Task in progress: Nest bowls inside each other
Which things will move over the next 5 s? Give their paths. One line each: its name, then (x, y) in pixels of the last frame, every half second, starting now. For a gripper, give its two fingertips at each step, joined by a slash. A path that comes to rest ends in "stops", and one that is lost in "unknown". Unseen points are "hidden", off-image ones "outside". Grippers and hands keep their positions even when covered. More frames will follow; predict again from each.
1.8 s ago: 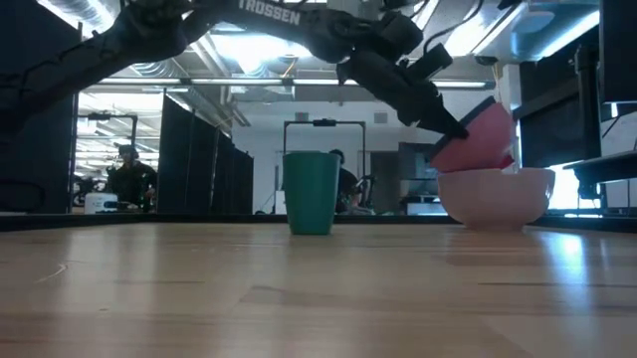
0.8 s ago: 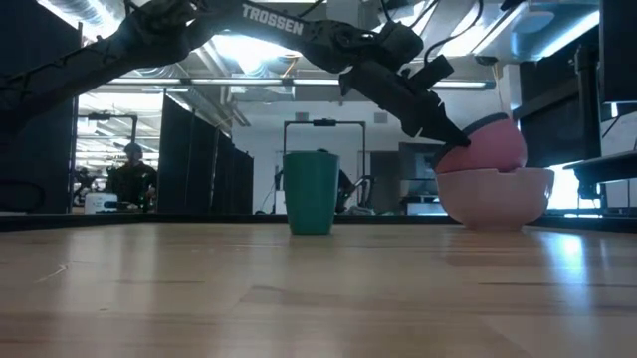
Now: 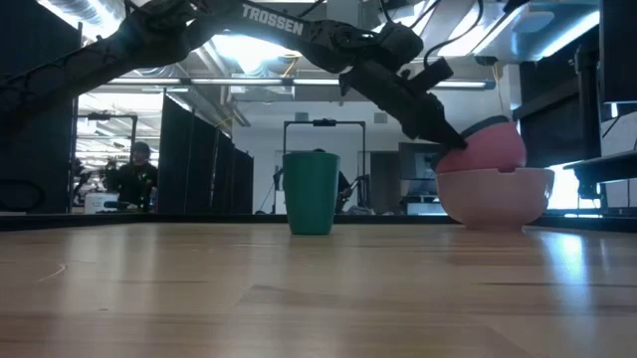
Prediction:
medium rose pink bowl: (483, 152) (485, 153) (479, 153) (479, 154) (482, 156) (484, 156) (484, 155) (487, 158) (492, 163) stops
dark gray bowl: (478, 145) (480, 146) (474, 146) (474, 147) (477, 149) (480, 150) (481, 149) (486, 152) (492, 156) stops
robot's left gripper: (465, 145)/(466, 146) (469, 145)/(470, 147) (464, 143)/(465, 145) (457, 154)/(459, 155) (465, 146)/(466, 148) (477, 134)/(479, 135) (476, 130)/(479, 131) (467, 131)/(469, 134) (464, 119)/(466, 121) (426, 89)/(429, 89) (379, 86)/(382, 85)

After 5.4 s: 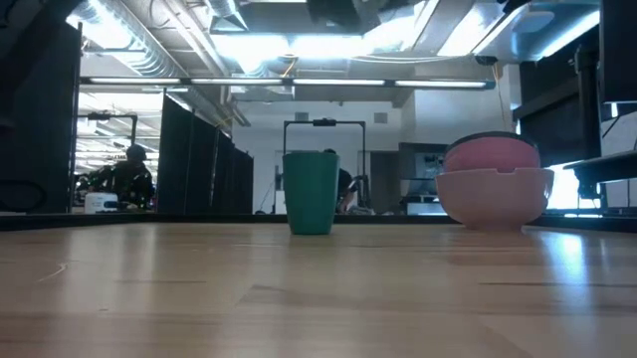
robot's left gripper: (357, 33)/(358, 30) (285, 15)/(285, 11) (296, 103)/(296, 101) (307, 141)/(307, 140) stops
robot's right gripper: (499, 6)/(504, 14) (488, 2)/(494, 11) (488, 9)/(493, 17) (492, 12)/(495, 20) outside/(537, 1) outside outside outside outside outside outside

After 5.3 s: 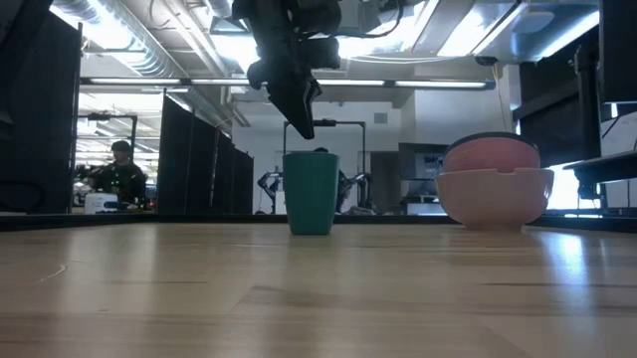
orange cup: hidden hidden (413, 97) (327, 88) (324, 104) (323, 127) (321, 150) (319, 165) stops
robot's left gripper: (311, 140)/(309, 139) (307, 127)/(305, 126) (265, 93)/(264, 91) (237, 79)/(237, 76) (227, 67)/(227, 64) (223, 68)/(223, 65) (223, 68)/(223, 65) (221, 68)/(221, 65) (221, 68)/(221, 65) (225, 67)/(224, 64) (227, 67)/(226, 64)
robot's right gripper: outside outside (404, 86)/(404, 86) (337, 83)/(337, 83) (330, 94)/(330, 94) (325, 120)/(325, 120) (322, 134)/(322, 134) (316, 115)/(314, 120) (361, 102)/(358, 108) (443, 106)/(443, 111) (485, 134)/(486, 135)

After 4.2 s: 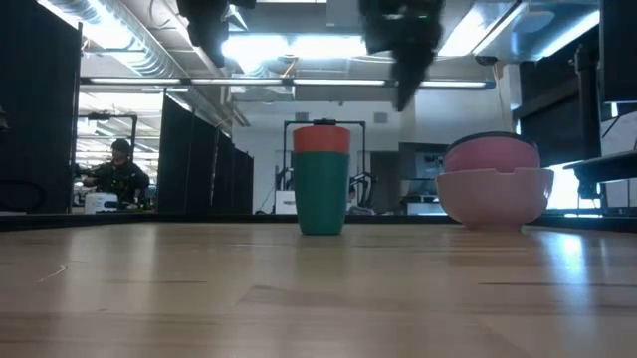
medium rose pink bowl: (492, 163) (492, 163) (492, 163) (492, 163) (492, 163) (490, 166) (490, 170) (491, 175) stops
robot's right gripper: (400, 105)/(398, 111) (470, 116)/(471, 120) (478, 133)/(479, 134) (474, 133)/(476, 136) (474, 144)/(477, 148) (469, 143)/(471, 148) (469, 147)/(471, 153) (472, 155)/(475, 161) (502, 131)/(502, 136) (546, 87)/(534, 98) (541, 133)/(529, 137)

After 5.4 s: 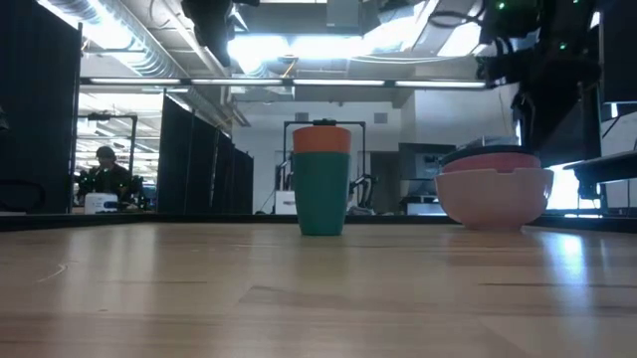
large light pink bowl: (495, 198) (494, 198) (493, 198) (493, 198) (493, 198) (493, 198) (494, 198) (500, 198) (512, 196) (498, 190) (486, 187)
medium rose pink bowl: (491, 176) (490, 177) (490, 177) (490, 178) (490, 179) (490, 179) (491, 183) (496, 185) (509, 183) (495, 176) (483, 171)
dark gray bowl: (489, 168) (488, 169) (488, 170) (488, 170) (488, 171) (488, 171) (489, 175) (494, 177) (507, 175) (492, 167) (480, 161)
robot's right gripper: (533, 150)/(526, 153) (536, 165)/(529, 167) (537, 172)/(530, 174) (544, 186)/(536, 188) (538, 172)/(530, 177) (531, 161)/(523, 163) (535, 177)/(525, 177) (536, 186)/(528, 185) (529, 183)/(527, 183) (516, 171)/(515, 171) (520, 161)/(518, 162)

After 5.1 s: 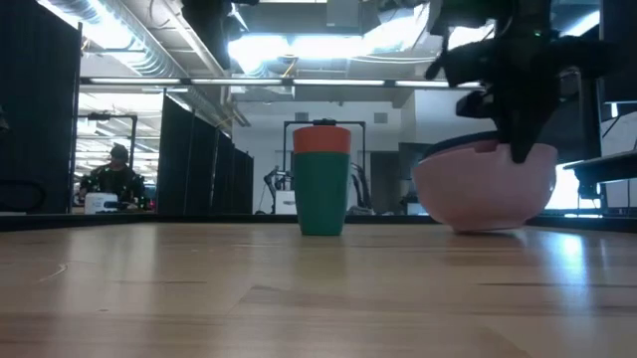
large light pink bowl: (485, 187) (467, 189) (448, 191) stops
medium rose pink bowl: (482, 170) (465, 172) (447, 175) stops
dark gray bowl: (479, 160) (462, 161) (444, 163) stops
robot's left gripper: (227, 70)/(225, 68) (227, 70)/(225, 68) (227, 70)/(225, 68) (227, 70)/(225, 68) (227, 70)/(225, 68) (229, 55)/(228, 54) outside outside outside outside outside
robot's right gripper: (516, 161)/(514, 162) (490, 152)/(488, 153) (485, 172)/(482, 173) (495, 175)/(482, 177) (478, 86)/(465, 96) outside outside outside outside (498, 40)/(498, 40) (497, 100)/(497, 100)

